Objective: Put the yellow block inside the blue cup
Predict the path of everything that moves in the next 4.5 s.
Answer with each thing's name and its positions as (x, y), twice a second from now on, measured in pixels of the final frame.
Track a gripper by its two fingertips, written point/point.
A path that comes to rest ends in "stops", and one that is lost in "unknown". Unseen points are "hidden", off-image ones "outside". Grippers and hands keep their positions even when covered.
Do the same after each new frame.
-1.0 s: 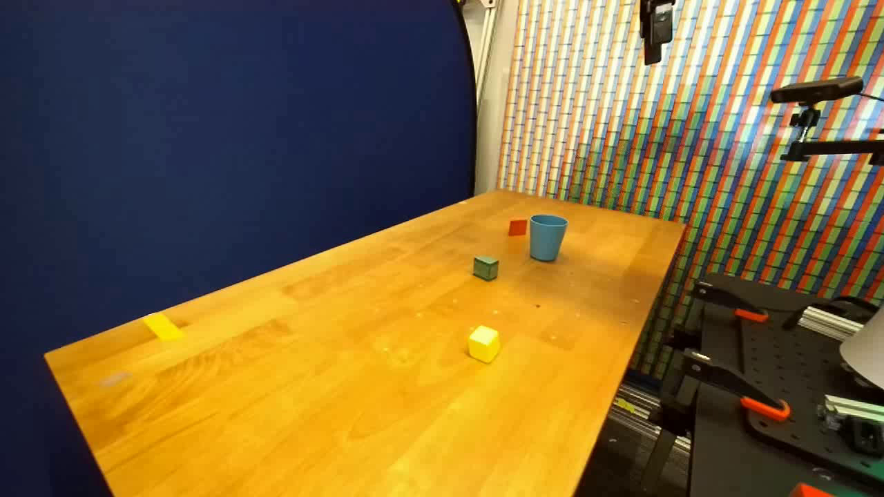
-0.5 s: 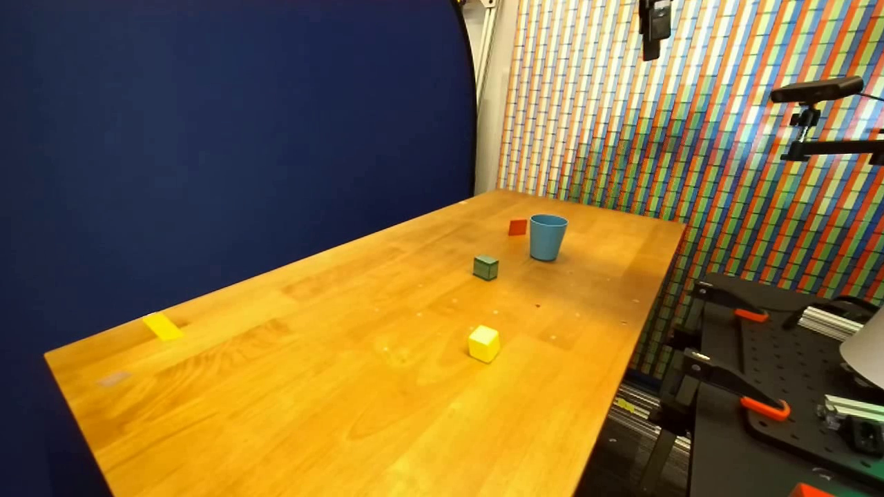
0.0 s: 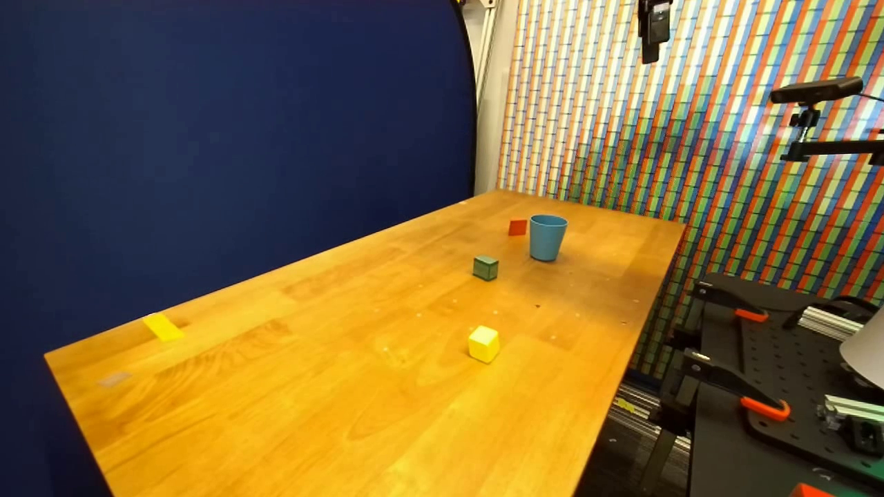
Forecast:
yellow block: (483, 344) (483, 344) (483, 344) (483, 344) (483, 344) (483, 348) (483, 304) (506, 227) (533, 192) hidden
gripper: (651, 62)/(659, 45) (585, 157)/(591, 158) (521, 259)/(529, 276) (493, 294)/(502, 314) (490, 318)/(502, 342) (486, 346)/(496, 368) (485, 312)/(486, 326) (510, 219)/(505, 230) (540, 190)/(531, 199) (561, 193)/(550, 202)

